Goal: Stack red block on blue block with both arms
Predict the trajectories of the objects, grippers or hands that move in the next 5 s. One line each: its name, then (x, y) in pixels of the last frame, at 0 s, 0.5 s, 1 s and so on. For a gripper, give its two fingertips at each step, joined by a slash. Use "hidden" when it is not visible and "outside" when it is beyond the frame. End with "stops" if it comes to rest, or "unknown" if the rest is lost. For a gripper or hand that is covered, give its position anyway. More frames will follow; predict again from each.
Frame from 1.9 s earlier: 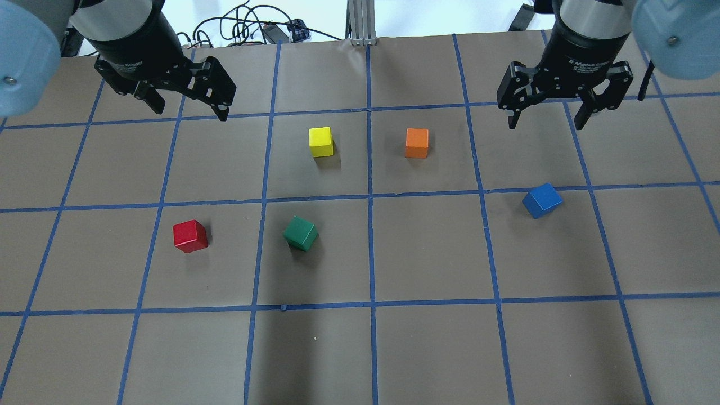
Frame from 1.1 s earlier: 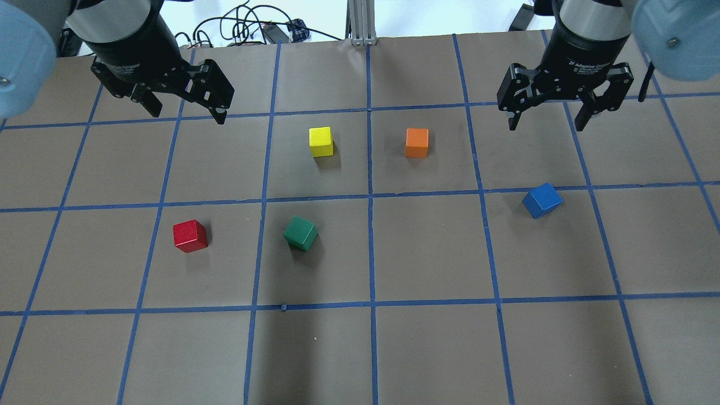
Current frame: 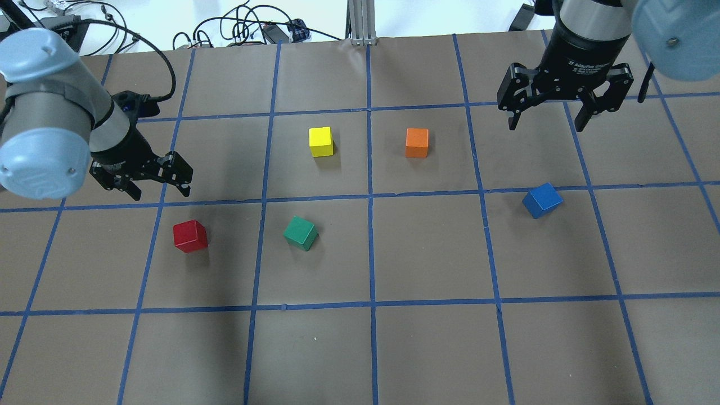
red block: (190, 236) (190, 236) (191, 234) (196, 204) (241, 180) (321, 173) (363, 185) (371, 185) stops
robot's left gripper: (142, 196)/(187, 192) (160, 228)/(200, 222) (173, 237)/(206, 233) (179, 225)/(201, 223) (225, 170)/(249, 171) (316, 172)/(340, 173) (354, 184)/(377, 186) (355, 179)/(383, 180) (326, 144)/(368, 145) (235, 121)/(283, 125) (187, 109)/(243, 115)
robot's right gripper: (513, 126)/(574, 128) (513, 126)/(574, 128) (513, 127)/(574, 128) (513, 127)/(574, 128) (513, 127)/(574, 128) (513, 135)/(574, 136) (513, 134)/(573, 136) (511, 135)/(571, 137) (509, 136)/(569, 139) (488, 130)/(543, 133) (443, 121)/(490, 122)

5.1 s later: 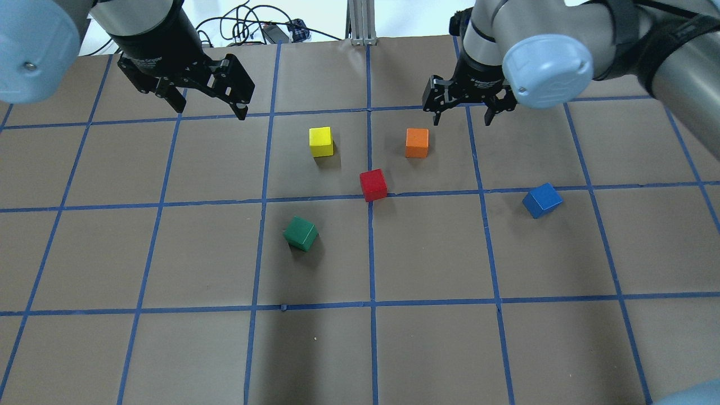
red block: (374, 185) (374, 185) (374, 185) (374, 185) (374, 185) (374, 185) (375, 185) (382, 172) (440, 142) (507, 133) (543, 151)
robot's left gripper: (186, 109)/(242, 115) (183, 119)/(239, 125) (180, 121)/(237, 127) (179, 120)/(237, 127) (170, 117)/(227, 124) stops
robot's right gripper: (436, 122)/(483, 123) (384, 139)/(427, 141) (358, 161)/(399, 161) (354, 170)/(394, 167) (359, 186)/(397, 181) (356, 182)/(394, 177) (361, 183)/(388, 179) (367, 171)/(390, 169) (423, 137)/(449, 137) (489, 131)/(516, 128) (524, 149)/(549, 143)

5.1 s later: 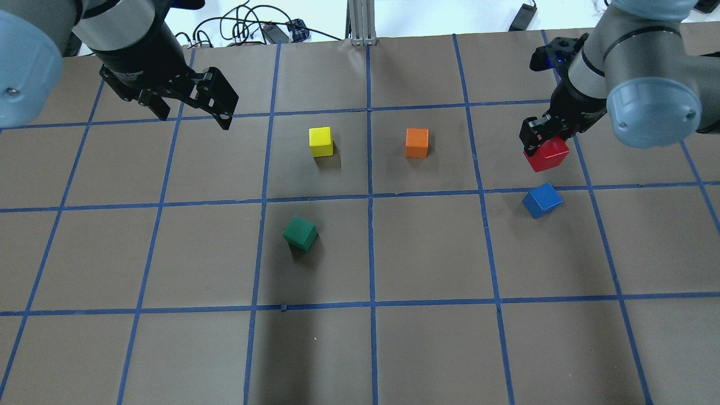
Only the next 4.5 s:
red block: (547, 153) (550, 164) (550, 174) (550, 182) (553, 187) stops
robot's right gripper: (528, 151)/(552, 144) (538, 161)/(561, 153) (533, 174)/(555, 165) (534, 181)/(556, 172) (538, 185)/(559, 177) (537, 188)/(558, 181) (533, 189)/(565, 178) (543, 173)/(583, 161) (566, 136)/(617, 130) (514, 134)/(571, 132)

